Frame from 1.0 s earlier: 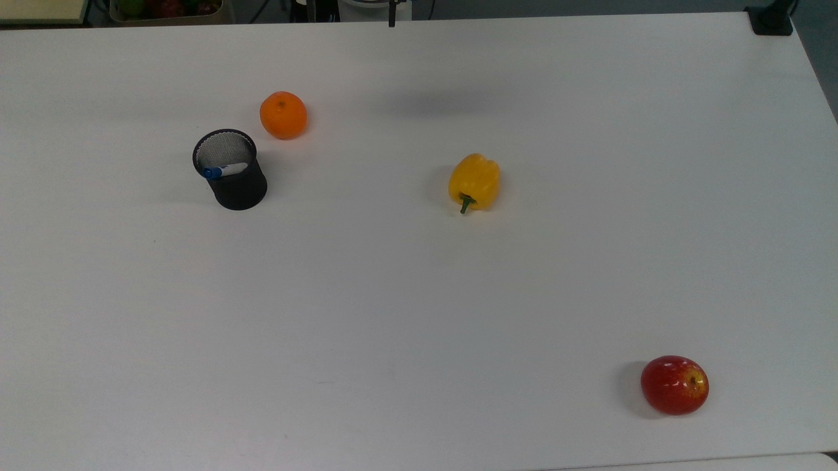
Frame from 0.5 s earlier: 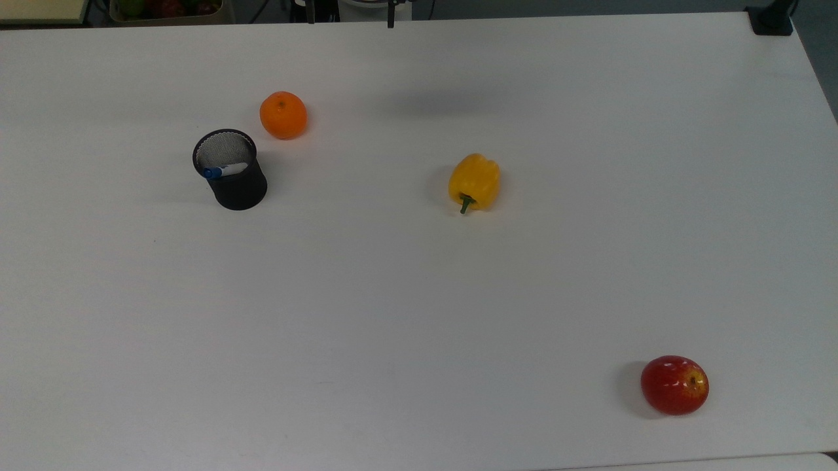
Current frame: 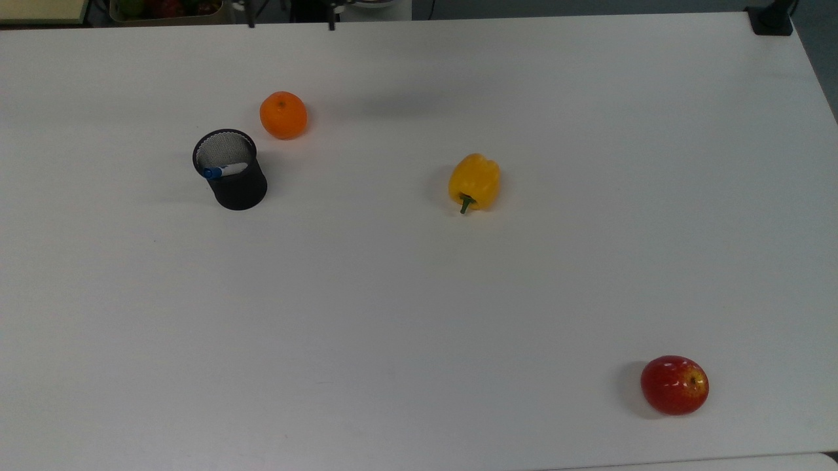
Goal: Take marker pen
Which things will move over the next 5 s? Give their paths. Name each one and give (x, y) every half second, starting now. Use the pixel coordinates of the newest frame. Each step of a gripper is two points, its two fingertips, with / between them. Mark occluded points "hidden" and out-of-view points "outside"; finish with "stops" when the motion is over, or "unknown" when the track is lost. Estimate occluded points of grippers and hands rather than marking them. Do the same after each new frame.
blue and white marker pen: (227, 170) (227, 170) (227, 170) (227, 170) (227, 170) (227, 170) (228, 172) (224, 167) (206, 145) (256, 123) (342, 98)
gripper: (256, 23)/(329, 26) (165, 64)/(237, 70) (130, 103)/(198, 113) (136, 133)/(196, 141) (173, 161)/(221, 171) (197, 175)/(225, 181) (210, 180)/(222, 183) (205, 175)/(216, 178) (183, 148)/(195, 151) (230, 125)/(243, 127) (339, 117)/(352, 118)

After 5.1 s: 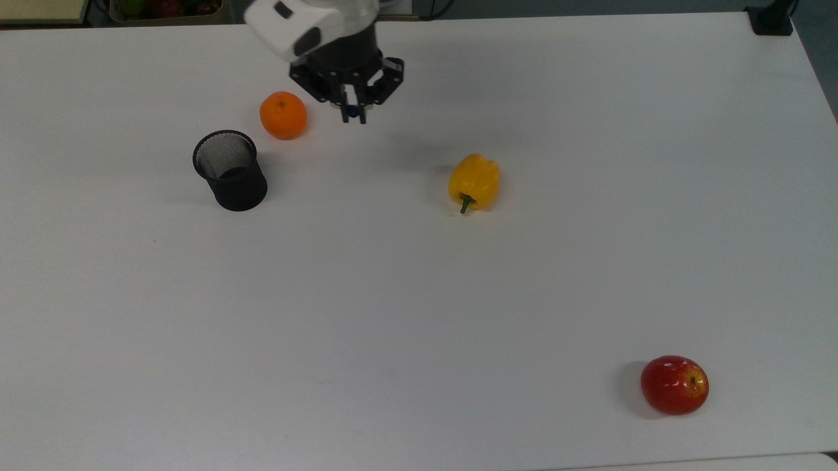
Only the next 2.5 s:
blue and white marker pen: (351, 96) (393, 111) (403, 129) (394, 178) stops
gripper: (347, 117)/(359, 118) (390, 134)/(402, 134) (399, 149)/(411, 149) (377, 146)/(433, 144) (358, 107)/(425, 106) (323, 15)/(396, 17)

